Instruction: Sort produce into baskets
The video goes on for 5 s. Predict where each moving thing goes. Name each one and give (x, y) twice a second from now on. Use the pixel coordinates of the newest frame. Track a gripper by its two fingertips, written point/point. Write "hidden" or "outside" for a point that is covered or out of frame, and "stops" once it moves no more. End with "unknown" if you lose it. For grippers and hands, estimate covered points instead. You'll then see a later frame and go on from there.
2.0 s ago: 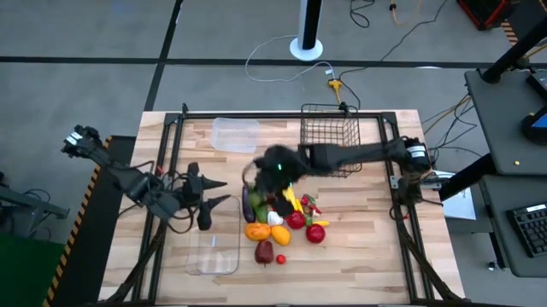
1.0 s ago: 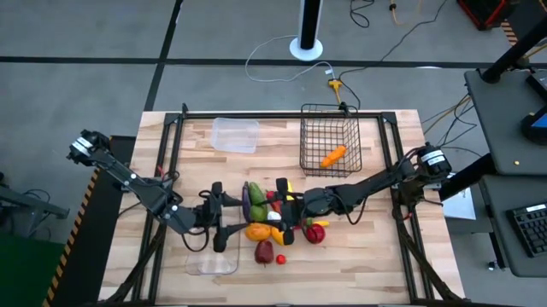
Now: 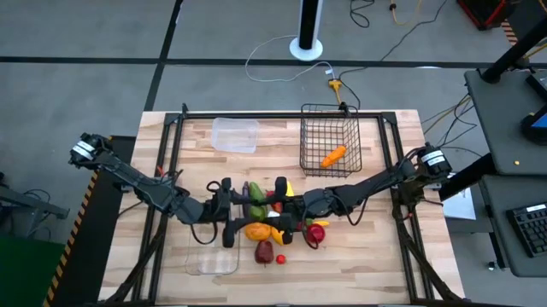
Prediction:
green lime: (257, 211) (256, 207) (256, 205) (247, 203) (233, 202) hidden hidden hidden hidden hidden hidden
robot's left gripper: (258, 203)/(259, 217) (258, 198)/(261, 214) (260, 200)/(261, 213) (254, 197)/(255, 208) (219, 205)/(222, 218) (209, 223)/(211, 235) (210, 221)/(213, 235) (215, 217)/(217, 233) (236, 208)/(235, 227) (239, 199)/(240, 218) (238, 192)/(241, 211)
robot's right gripper: (255, 216)/(254, 203) (255, 214)/(253, 202) (254, 212)/(253, 201) (256, 210)/(255, 192) (264, 207)/(264, 187) (283, 202)/(285, 183) (286, 205)/(287, 185) (288, 204)/(290, 184) (300, 212)/(301, 194) (309, 214)/(311, 196) (319, 220)/(322, 204)

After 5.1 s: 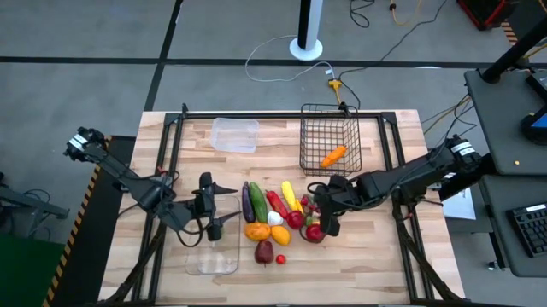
robot's right gripper: (318, 218)/(322, 201) (314, 215)/(318, 199) (312, 214)/(317, 202) (310, 211)/(314, 199) (307, 209)/(312, 198) (307, 206)/(311, 199) (309, 204)/(310, 203) (316, 201)/(316, 201) (318, 200)/(318, 200) (317, 202)/(317, 202) (317, 204)/(320, 196)

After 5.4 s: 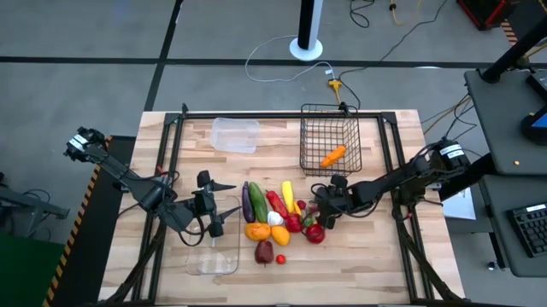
small green chili pepper: (313, 202) (313, 200) (313, 198) (310, 197) (295, 197) (285, 205) (281, 207) (281, 207) (281, 207) (281, 207) (283, 191)
robot's left gripper: (237, 188)/(241, 206) (237, 188)/(241, 206) (237, 188)/(241, 206) (238, 190)/(242, 208) (250, 200)/(253, 219) (267, 197)/(268, 217) (281, 202)/(280, 222) (285, 201)/(284, 217) (285, 202)/(285, 213) (285, 208)/(285, 208) (286, 194)/(286, 195)
robot's right gripper: (317, 205)/(320, 197) (318, 203)/(319, 201) (318, 201)/(318, 201) (313, 197)/(313, 196) (292, 196)/(292, 195) (283, 207)/(283, 206) (280, 206)/(280, 206) (280, 206)/(280, 206) (280, 206)/(280, 206) (280, 206)/(280, 206) (286, 195)/(287, 187)

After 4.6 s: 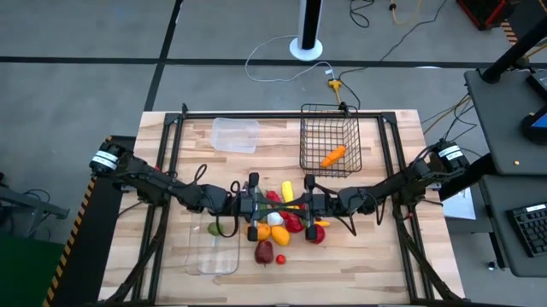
small green chili pepper: (281, 207) (283, 189) (301, 167) (315, 153) hidden hidden hidden hidden hidden hidden hidden
robot's left gripper: (285, 208)/(285, 208) (287, 189)/(287, 190) (308, 155)/(308, 155) (317, 151)/(317, 151) (314, 152)/(315, 152) (314, 150)/(315, 154) (314, 153)/(315, 158) (290, 169)/(291, 174) (266, 187)/(266, 192) (254, 200)/(254, 205) (244, 204)/(244, 209)
robot's right gripper: (280, 206)/(280, 205) (289, 191)/(291, 183) (312, 170)/(316, 162) (313, 171)/(317, 163) (312, 172)/(317, 162) (312, 172)/(317, 162) (313, 173)/(318, 162) (312, 172)/(318, 162) (312, 173)/(317, 162) (304, 175)/(310, 165) (301, 182)/(306, 171)

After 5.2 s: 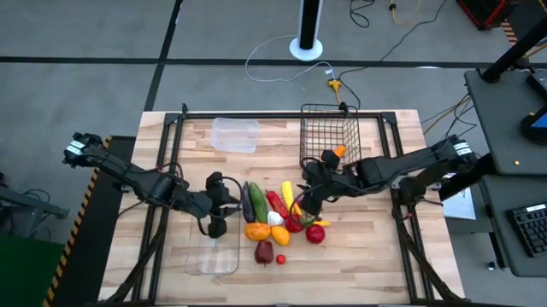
robot's left gripper: (240, 204)/(240, 209) (233, 196)/(233, 200) (224, 191)/(225, 196) (225, 192)/(225, 196) (225, 192)/(226, 196) (226, 192)/(226, 196) (226, 192)/(227, 197) (228, 191)/(228, 195) (236, 196)/(236, 200) (254, 200)/(254, 205) (269, 198)/(267, 202)
robot's right gripper: (298, 184)/(303, 174) (284, 190)/(289, 180) (284, 197)/(291, 189) (287, 197)/(293, 189) (287, 197)/(293, 189) (287, 198)/(293, 189) (296, 187)/(302, 178) (305, 161)/(311, 152) (306, 159)/(310, 149) (311, 156)/(316, 146) (316, 165)/(319, 154)

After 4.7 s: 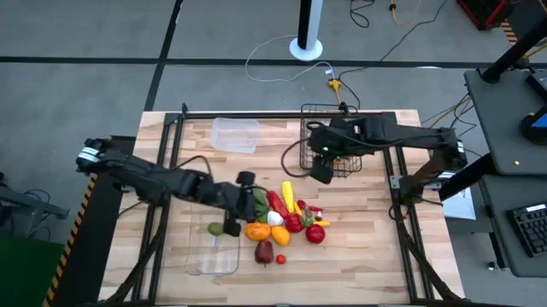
robot's left gripper: (263, 206)/(262, 211) (271, 198)/(268, 202) (271, 197)/(269, 200) (273, 196)/(270, 199) (271, 199)/(269, 203) (279, 194)/(277, 197) (279, 198)/(277, 201) (279, 197)/(275, 203) (281, 195)/(274, 204) (279, 196)/(273, 205) (277, 200)/(271, 209)
robot's right gripper: (314, 159)/(319, 148) (317, 167)/(321, 156) (317, 168)/(321, 157) (317, 168)/(321, 157) (317, 169)/(321, 158) (318, 179)/(322, 168) stops

